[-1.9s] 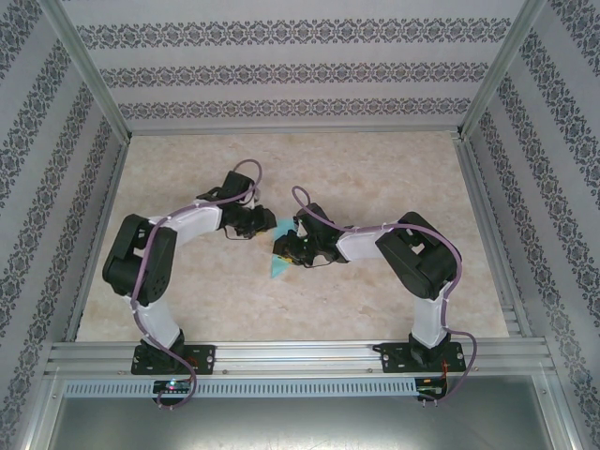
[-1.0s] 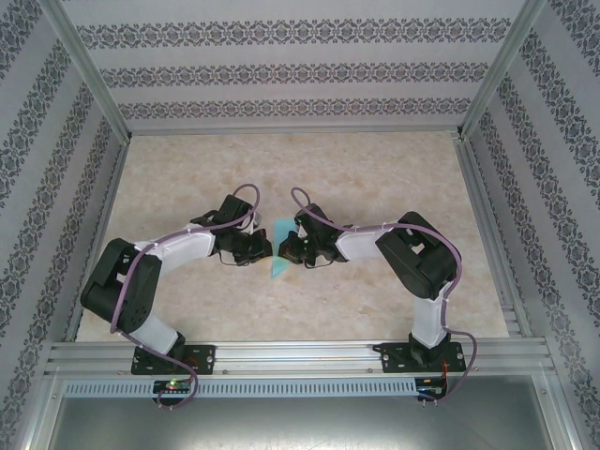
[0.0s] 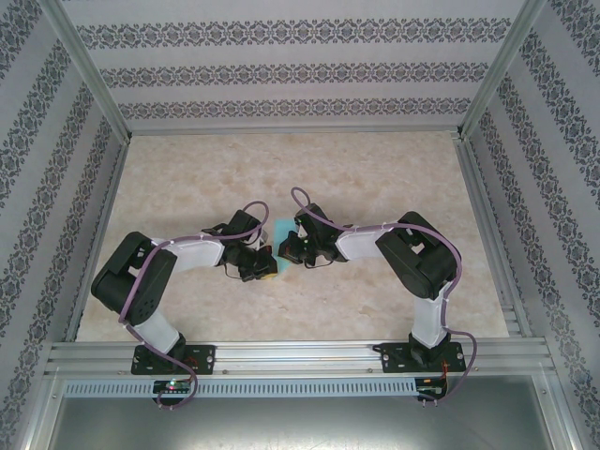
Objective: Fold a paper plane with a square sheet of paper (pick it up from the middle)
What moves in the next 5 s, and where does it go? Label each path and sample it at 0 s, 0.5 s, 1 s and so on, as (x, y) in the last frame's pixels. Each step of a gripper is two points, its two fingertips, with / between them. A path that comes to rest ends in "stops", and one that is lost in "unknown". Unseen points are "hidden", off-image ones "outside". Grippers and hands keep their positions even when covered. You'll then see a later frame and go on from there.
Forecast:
robot's right gripper: (280, 256)/(281, 256) (280, 256)/(281, 256) (280, 256)/(280, 256) (280, 256)/(280, 256) (279, 256)/(280, 256) (286, 254)/(287, 254) (285, 260)/(285, 260) (287, 260)/(287, 260) (290, 254)/(290, 254) (290, 254)/(291, 254) (308, 236)/(308, 236)

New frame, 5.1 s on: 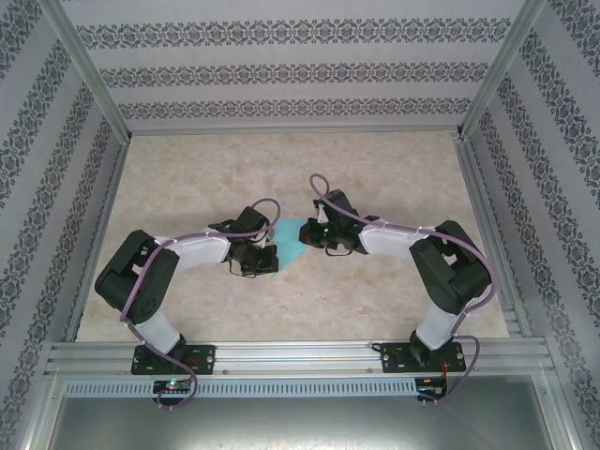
light blue folded paper: (288, 241) (288, 241) (288, 241) (288, 241) (288, 241) (288, 241) (288, 241) (288, 241) (287, 240) (291, 232) (302, 214)
robot's left gripper: (275, 271)/(276, 270) (276, 268)/(277, 268) (287, 260)/(288, 260) (287, 262)/(288, 262) (277, 272)/(278, 272) (269, 279)/(269, 279) (277, 258)/(281, 257) (278, 252)/(279, 252) (275, 250)/(276, 250) (275, 239)/(280, 238) (258, 220)/(282, 217)
robot's right gripper: (301, 237)/(301, 237) (289, 248)/(289, 248) (289, 248)/(290, 248) (290, 248)/(291, 248) (291, 248)/(291, 248) (291, 248)/(291, 248) (292, 229)/(298, 232) (300, 237)/(308, 241) (289, 243)/(296, 247) (294, 239)/(294, 239) (305, 214)/(305, 214)

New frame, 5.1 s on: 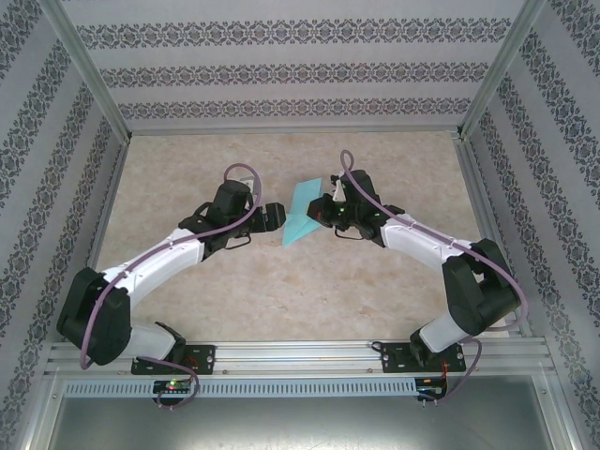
light blue folded paper: (304, 211) (308, 219) (312, 227) (315, 232) (319, 235) (322, 239) (323, 241) (325, 243) stops
robot's left gripper: (255, 215)/(281, 213) (275, 228)/(301, 239) (294, 239)/(311, 258) (302, 236)/(310, 247) (306, 242)/(307, 245) (309, 242)/(311, 244) (311, 245)/(314, 246) (317, 249)/(319, 250) (323, 250)/(324, 251) stops
robot's right gripper: (307, 212)/(307, 212) (314, 220)/(314, 221) (314, 226)/(315, 226) (316, 230)/(316, 231) (315, 229)/(318, 233) (328, 214)/(338, 226) (330, 224)/(340, 235) (328, 228)/(338, 237) (329, 233)/(338, 240) stops

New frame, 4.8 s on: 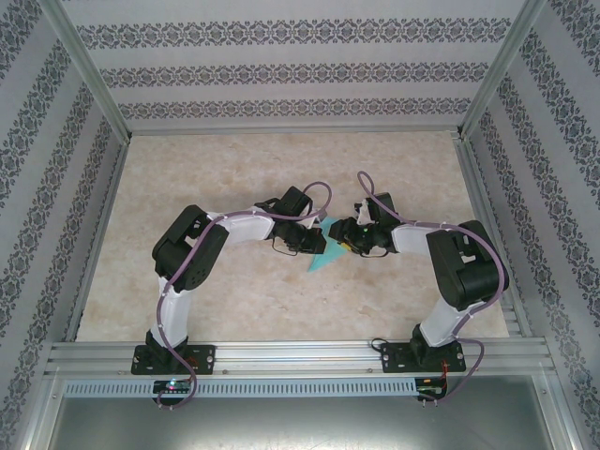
robot's left gripper: (322, 251)/(324, 252) (320, 252)/(326, 252) (307, 247)/(316, 247) (315, 248)/(323, 247) (321, 248)/(327, 247) (323, 251)/(328, 251) (323, 250)/(325, 250) (324, 251)/(325, 251) (324, 250)/(328, 249) (320, 250)/(326, 249) (314, 245)/(320, 244)

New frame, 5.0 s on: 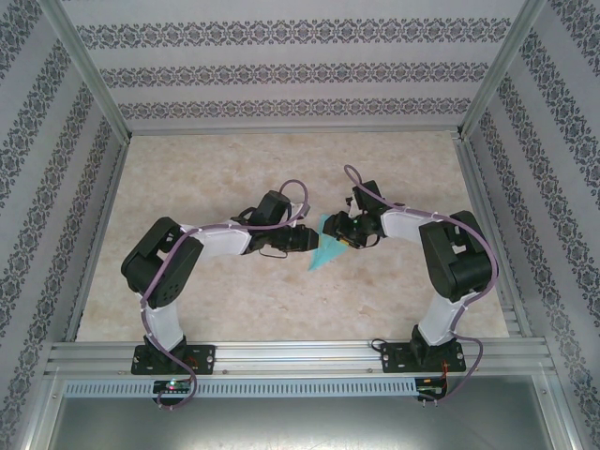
robot's right gripper: (326, 233)/(338, 239) (324, 231)/(339, 240) (324, 231)/(339, 240) (326, 233)/(338, 240) (328, 235)/(338, 241) (327, 237)/(339, 241) (328, 238)/(339, 242) (329, 239)/(340, 242) (330, 237)/(341, 242) (326, 240)/(326, 240) (326, 242)/(326, 243)

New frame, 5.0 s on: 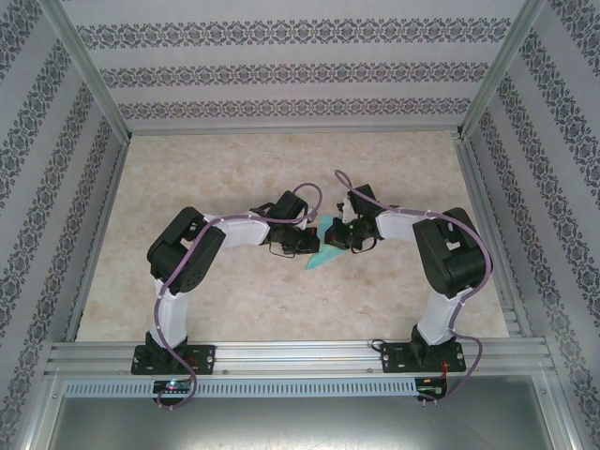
robot's right gripper: (326, 242)/(327, 243) (337, 232)/(337, 232) (322, 235)/(322, 235) (324, 242)/(324, 242) (333, 234)/(333, 234) (331, 231)/(331, 231) (353, 208)/(354, 208) (339, 225)/(339, 225) (353, 213)/(353, 213) (328, 234)/(328, 234) (329, 238)/(329, 238)

